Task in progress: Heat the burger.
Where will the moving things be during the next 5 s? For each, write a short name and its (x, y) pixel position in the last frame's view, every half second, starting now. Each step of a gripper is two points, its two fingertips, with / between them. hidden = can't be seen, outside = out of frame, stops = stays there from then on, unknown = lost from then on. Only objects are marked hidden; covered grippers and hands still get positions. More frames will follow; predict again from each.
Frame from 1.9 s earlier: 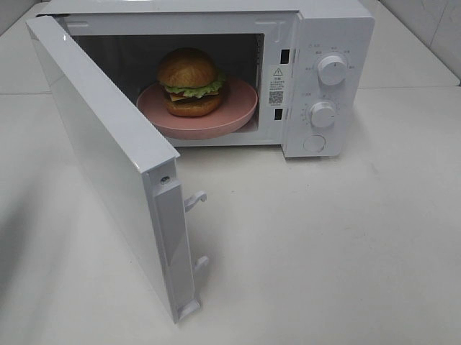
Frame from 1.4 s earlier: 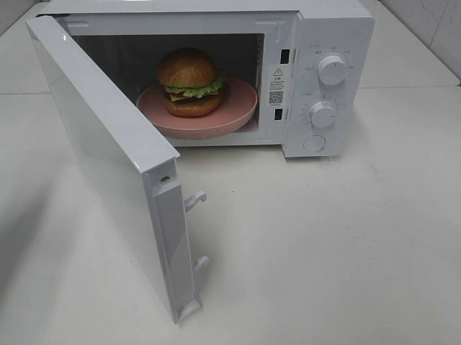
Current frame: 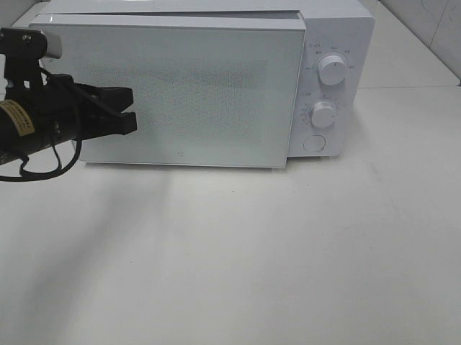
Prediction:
left gripper: (130, 99)/(129, 93) (176, 93)/(173, 87) (221, 87)/(218, 81) (253, 79)/(249, 73) (271, 80)/(267, 74) (308, 82)/(303, 75) (328, 141)/(336, 132) (269, 154)/(287, 146) (143, 167)/(204, 186) (58, 177)/(134, 196) outside

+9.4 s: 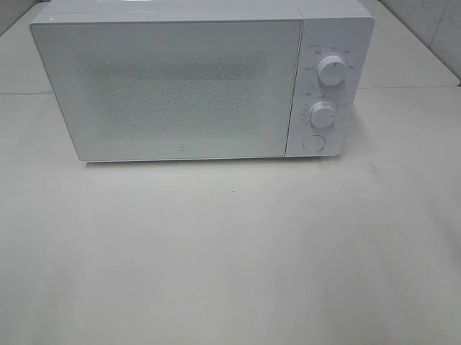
right gripper: outside outside (414, 52)/(451, 40) (395, 61)/(434, 58) (372, 75)/(418, 80) (343, 114)/(395, 119) (341, 126)/(389, 131) (303, 124)/(350, 127) (297, 114)/(344, 117) (295, 114)/(344, 116) (292, 113)/(343, 115)

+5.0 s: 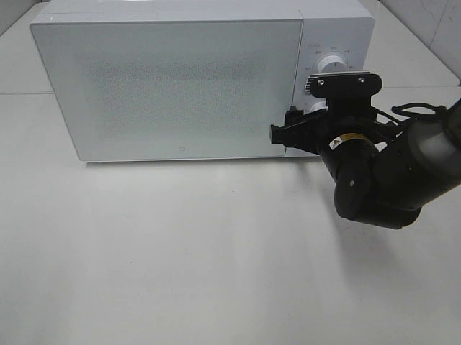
right gripper: (291, 114)/(342, 115) (292, 113)/(342, 115) (309, 112)/(336, 115) (313, 107)/(332, 122) (320, 102)/(325, 127) (325, 102)/(320, 127) (325, 102)/(320, 127) (321, 101)/(316, 134) (308, 95)/(307, 153) (304, 86)/(312, 138) (303, 80)/(327, 79)

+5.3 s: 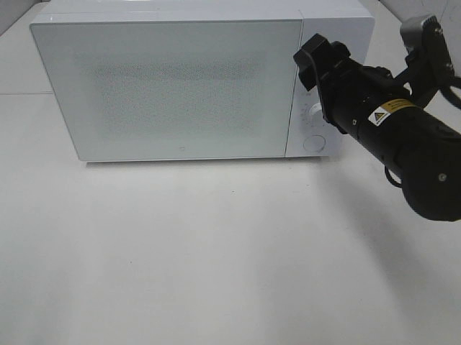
right gripper: (303, 78)/(335, 47) (298, 115)/(324, 85) (294, 148)/(318, 124) (324, 171)/(361, 143) (394, 196)/(407, 199) outside outside outside outside outside outside

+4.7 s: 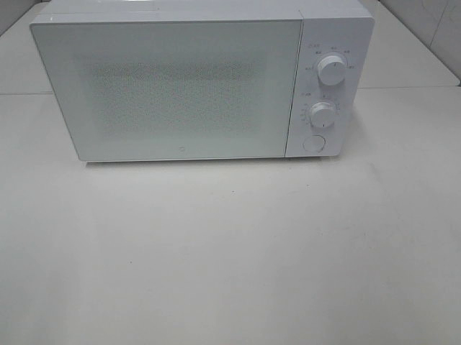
right gripper: outside outside outside outside outside (384, 156)/(385, 162) (352, 164)/(352, 170) (333, 159)/(334, 165) (320, 151)/(320, 156) (309, 143)/(310, 149) (312, 142)/(313, 148)

